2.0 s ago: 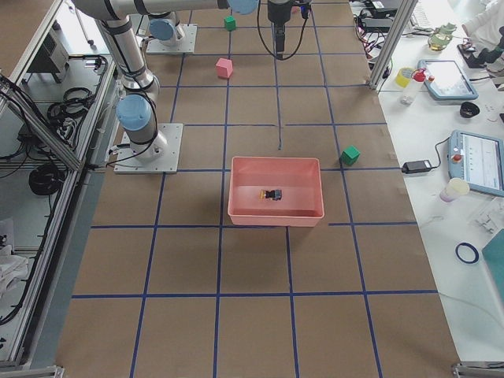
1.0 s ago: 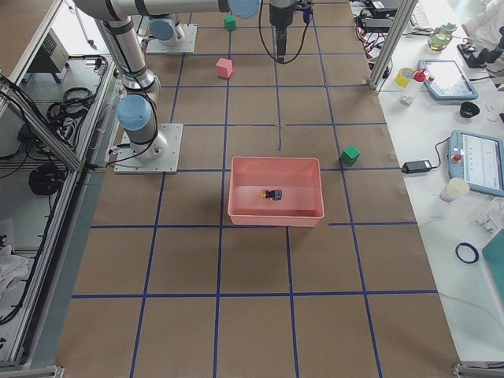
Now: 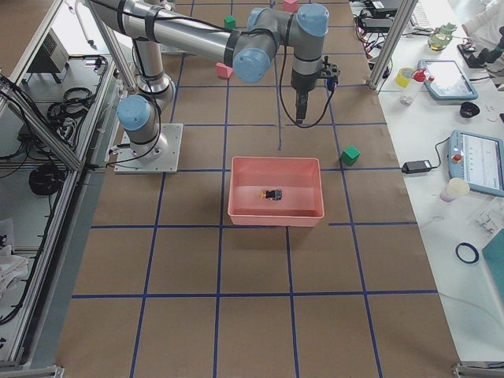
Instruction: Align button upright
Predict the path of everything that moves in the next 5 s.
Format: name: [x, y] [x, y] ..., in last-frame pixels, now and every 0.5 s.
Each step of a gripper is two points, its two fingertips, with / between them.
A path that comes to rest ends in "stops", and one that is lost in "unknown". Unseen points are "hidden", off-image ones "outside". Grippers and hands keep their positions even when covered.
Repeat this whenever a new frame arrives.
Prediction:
robot's right gripper: [298, 99]/[298, 118] [302, 133]/[302, 153] [298, 157]/[298, 177] [296, 162]/[297, 183] [294, 167]/[296, 187] [288, 169]/[290, 189] [285, 173]/[287, 193] [284, 175]/[285, 195] [282, 176]/[283, 196] [278, 177]/[279, 197] [276, 177]/[277, 197]

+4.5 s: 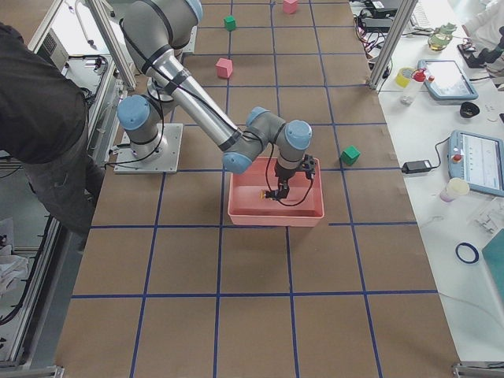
black push button with yellow cap: [272, 195] [272, 195] [272, 195] [272, 195] [272, 195] [272, 194] [275, 192] [277, 190] [282, 166] [289, 131] [297, 97]
robot's right gripper: [278, 177]/[279, 197] [276, 177]/[277, 197] [275, 179]/[276, 199] [276, 180]/[277, 200] [277, 182]/[278, 202] [276, 184]/[277, 201] [276, 189]/[276, 198] [280, 187]/[281, 196] [292, 171]/[293, 180] [307, 132]/[309, 140] [305, 97]/[306, 104]

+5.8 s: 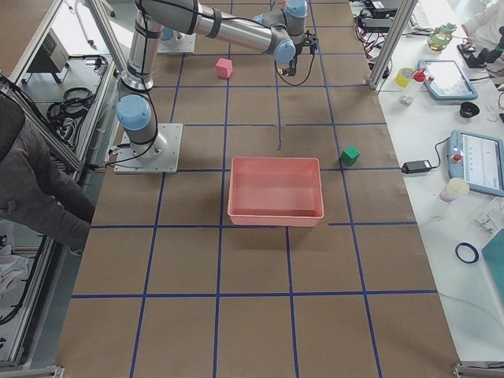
black push button with yellow cap: [287, 72] [284, 74] [281, 77] [280, 79] stops
robot's right gripper: [292, 69]/[292, 76] [286, 71]/[287, 77] [286, 74]/[286, 80] [285, 76]/[285, 82] [283, 77]/[284, 83] [282, 77]/[282, 84] [282, 76]/[282, 84] [284, 68]/[285, 80] [289, 57]/[290, 72] [285, 58]/[287, 74] [275, 43]/[278, 59]

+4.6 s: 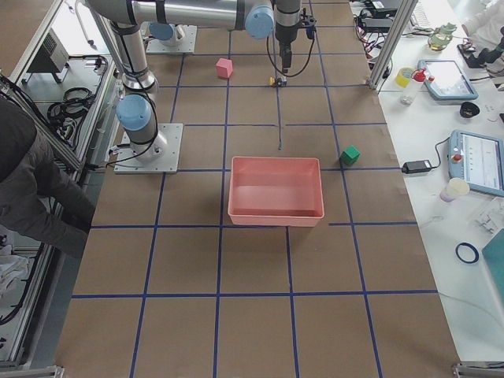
black push button with yellow cap: [278, 81] [278, 81] [278, 81] [278, 81] [278, 81] [278, 81] [278, 81] [278, 81] [284, 75] [288, 70] [286, 69]
robot's left gripper: outside outside [273, 3]/[277, 11] [276, 23]/[281, 31] [277, 44]/[283, 53] [277, 63]/[281, 73] [274, 73]/[276, 82] [274, 78]/[276, 85] [277, 77]/[278, 81] [288, 66]/[290, 70] [282, 64]/[287, 66]
robot's right gripper: [282, 56]/[284, 72] [275, 41]/[278, 57] stops

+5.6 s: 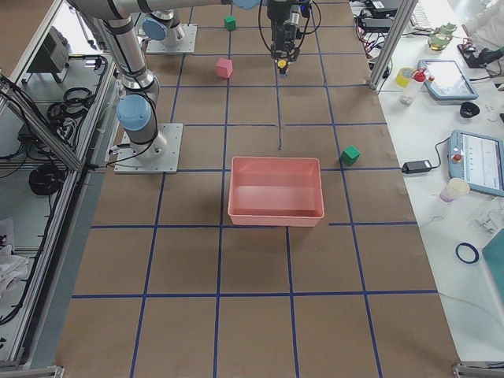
black push button with yellow cap: [283, 68] [282, 73] [281, 78] stops
robot's left gripper: [277, 70]/[284, 72] [275, 78]/[281, 79] [274, 76]/[284, 78] [279, 53]/[296, 55] [285, 13]/[300, 14] outside outside outside outside stops

